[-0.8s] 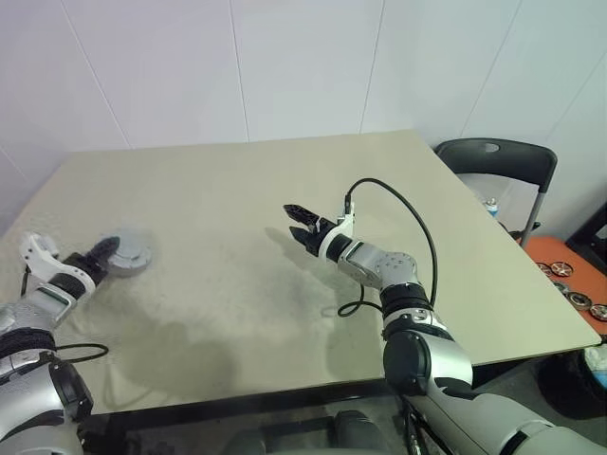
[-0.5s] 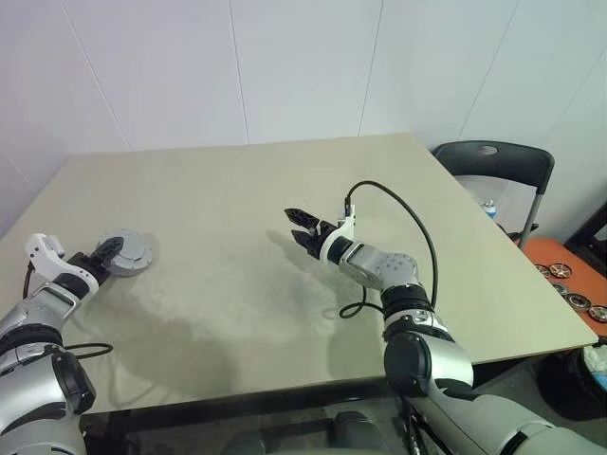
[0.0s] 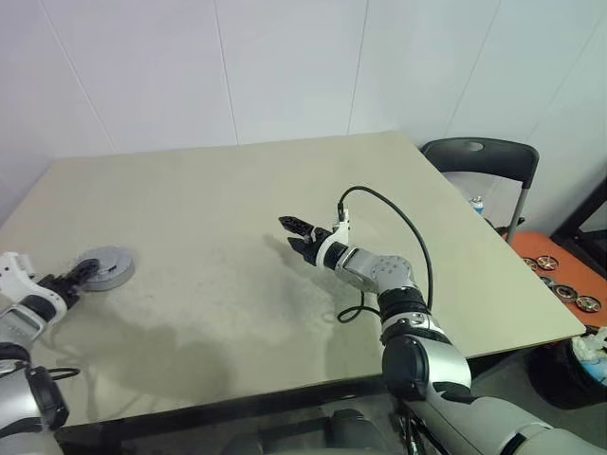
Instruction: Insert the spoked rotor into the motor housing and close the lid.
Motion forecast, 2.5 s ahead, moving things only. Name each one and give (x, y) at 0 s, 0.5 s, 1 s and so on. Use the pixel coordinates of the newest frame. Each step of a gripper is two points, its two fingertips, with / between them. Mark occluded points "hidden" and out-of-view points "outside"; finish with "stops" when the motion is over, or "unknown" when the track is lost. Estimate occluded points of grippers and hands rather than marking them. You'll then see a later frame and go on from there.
round gray lid: (104, 264) (103, 262) hidden hidden (120, 256) (121, 256)
round gray motor housing: (106, 270) (108, 267) hidden hidden (124, 261) (125, 261)
left gripper: (99, 260)/(95, 269) (74, 256)/(69, 265) (190, 246)/(196, 266) (234, 245)/(244, 270) (220, 248)/(231, 273) (211, 252)/(224, 276)
right gripper: (278, 218)/(286, 238) (273, 217)/(282, 235) (276, 247)/(280, 275) (282, 254)/(282, 286) (282, 245)/(281, 276) (280, 240)/(278, 271)

